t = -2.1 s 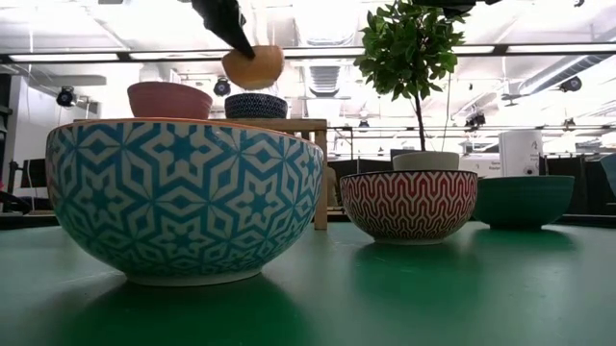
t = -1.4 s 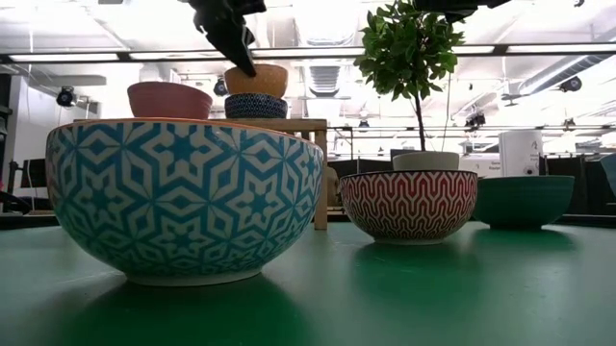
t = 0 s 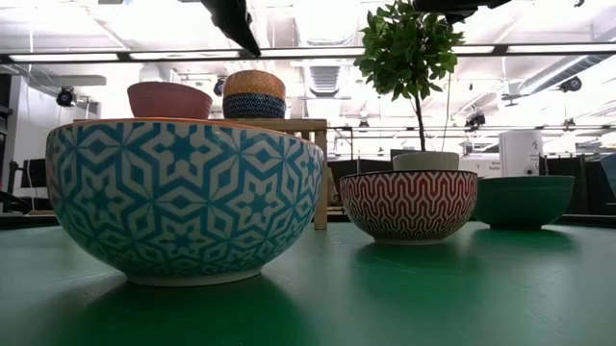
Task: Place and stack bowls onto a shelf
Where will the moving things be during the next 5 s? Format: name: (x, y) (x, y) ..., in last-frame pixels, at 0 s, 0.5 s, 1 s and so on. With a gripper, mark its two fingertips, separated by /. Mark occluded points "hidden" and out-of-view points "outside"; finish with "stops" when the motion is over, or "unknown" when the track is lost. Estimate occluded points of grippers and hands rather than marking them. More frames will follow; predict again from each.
plain coral red bowl: hidden hidden hidden hidden hidden hidden hidden hidden (8, 133) (105, 55) (169, 23)
robot's left gripper: (256, 53)/(255, 52) (251, 74)/(251, 74) (243, 60)/(243, 60) outside (154, 3)/(154, 3) (55, 11)/(55, 11) outside outside outside outside outside
robot's right gripper: (415, 4)/(415, 4) (415, 5)/(415, 5) (415, 5)/(415, 5) (406, 17)/(406, 17) (398, 27)/(398, 27) (392, 31)/(392, 31) (389, 26)/(389, 26) (384, 10)/(384, 10) stops

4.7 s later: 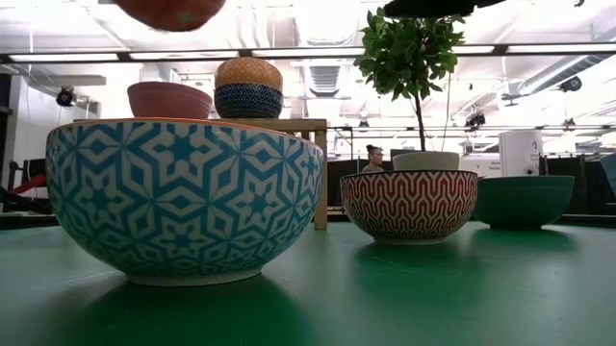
plain coral red bowl: (169, 4) (169, 37) (168, 69) (170, 70) (171, 74) (170, 79) (170, 81) (170, 86) (170, 90) stops
robot's left gripper: outside (182, 18)/(182, 18) (178, 62)/(178, 62) (181, 62)/(181, 62) (179, 64)/(181, 62) (182, 52)/(185, 49) (198, 47)/(198, 47) (196, 69)/(196, 69) (194, 39)/(194, 39) (189, 2)/(189, 2) (150, 31)/(150, 31)
robot's right gripper: (384, 11)/(384, 11) (383, 11)/(383, 11) (383, 11)/(383, 11) (383, 11)/(383, 11) (384, 11)/(384, 11) (384, 11)/(384, 11) (384, 11)/(384, 11) (384, 11)/(384, 11) (384, 11)/(384, 11) (378, 16)/(378, 16) (348, 32)/(348, 32)

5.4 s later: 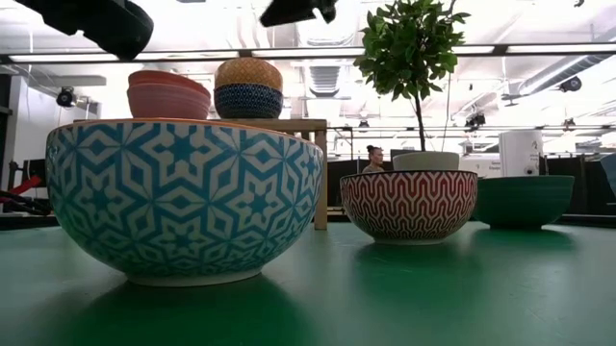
yellow patterned bowl: (248, 81) (248, 87) (248, 91) (249, 92) (253, 96) (257, 99) stops
red and white patterned bowl: (409, 207) (409, 207) (409, 207) (409, 207) (409, 207) (409, 207) (409, 207) (409, 207) (409, 207) (409, 207) (367, 156)
robot's left gripper: (147, 31)/(147, 31) (144, 36)/(144, 36) (145, 36)/(145, 36) (145, 43)/(145, 43) (146, 44)/(146, 44) (147, 44)/(147, 44) (157, 47)/(157, 47) stops
robot's right gripper: (259, 25)/(259, 25) (248, 55)/(248, 55) (250, 54)/(250, 54) (236, 86)/(236, 86) (249, 97)/(249, 97) (246, 101)/(246, 101) (264, 82)/(264, 82) (323, 93)/(331, 102) (348, 126)/(367, 142) (356, 207)/(374, 213) (355, 162)/(355, 163)

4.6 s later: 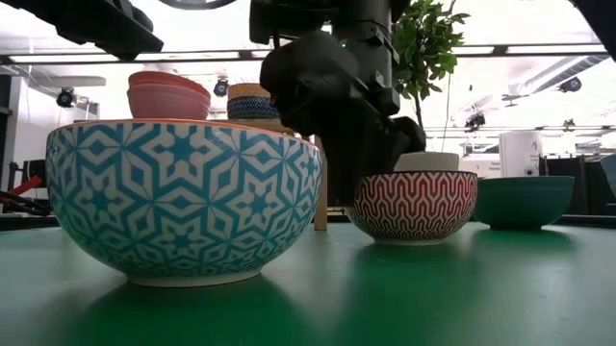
red and white patterned bowl: (409, 207) (356, 143) (325, 121) (294, 99) (263, 77) (262, 85) stops
robot's left gripper: (160, 44)/(160, 44) (160, 43)/(160, 43) (164, 36)/(164, 36) (168, 38)/(168, 38) (168, 38)/(168, 38) (168, 38)/(168, 38) (168, 38)/(168, 38) (179, 13)/(179, 13) (190, 48)/(188, 44) (210, 82)/(199, 63) (218, 166)/(206, 156)
robot's right gripper: (359, 213)/(372, 217) (334, 115)/(334, 116) outside (257, 39)/(257, 39) (253, 66)/(255, 67) (250, 64)/(254, 65) (242, 42)/(247, 44) outside outside outside outside

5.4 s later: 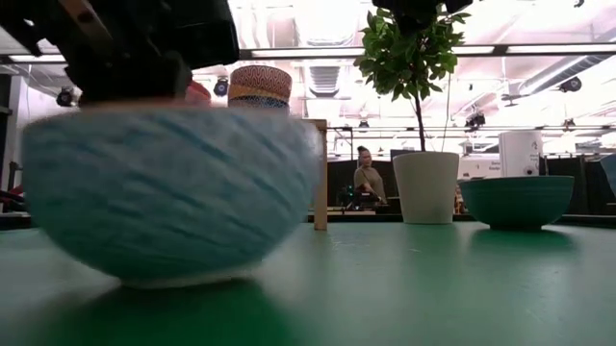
blue star-patterned bowl: (171, 192) (194, 13) (260, 3) (263, 40) (262, 58) (263, 74) (263, 81) stops
robot's left gripper: (214, 190)/(210, 186) (235, 47)/(235, 46) outside (246, 34)/(246, 34) (244, 52)/(244, 52) (246, 64)/(248, 64) (240, 59)/(245, 58) (226, 24)/(229, 17) (182, 19)/(177, 5) (170, 68)/(164, 58) (169, 87)/(164, 84)
robot's right gripper: outside (382, 8)/(379, 10) (383, 41)/(381, 42) (390, 66)/(388, 66) (393, 71)/(391, 72) (393, 71)/(391, 72) (393, 71)/(391, 72) (387, 67)/(385, 68) (378, 56)/(377, 57) stops

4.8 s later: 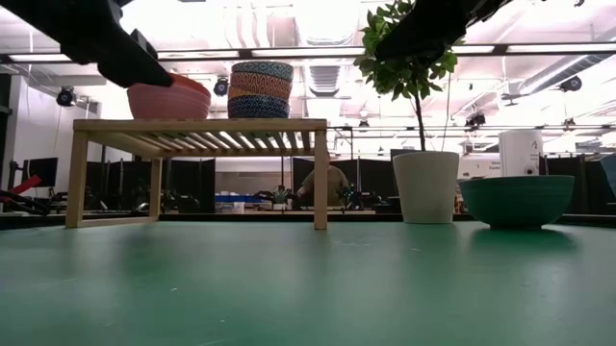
plain teal green bowl: (516, 202) (516, 202) (516, 202) (516, 202) (516, 202) (516, 202) (458, 166) (381, 118) (335, 87) (289, 56) (265, 50)
robot's left gripper: (171, 81)/(164, 74) (168, 90)/(168, 90) (173, 82)/(173, 82) (176, 85)/(176, 85) (176, 79)/(176, 79) (176, 77)/(176, 77) (177, 58)/(177, 58) (183, 22)/(173, 7) (208, 17)/outside (226, 7)/outside outside
robot's right gripper: (376, 52)/(376, 54) (383, 53)/(383, 56) (414, 38)/(414, 43) (477, 113)/(479, 115) (467, 146)/(472, 147) (467, 184)/(475, 180) (476, 200)/(476, 200) (373, 9)/(373, 9) outside outside outside/(302, 4)

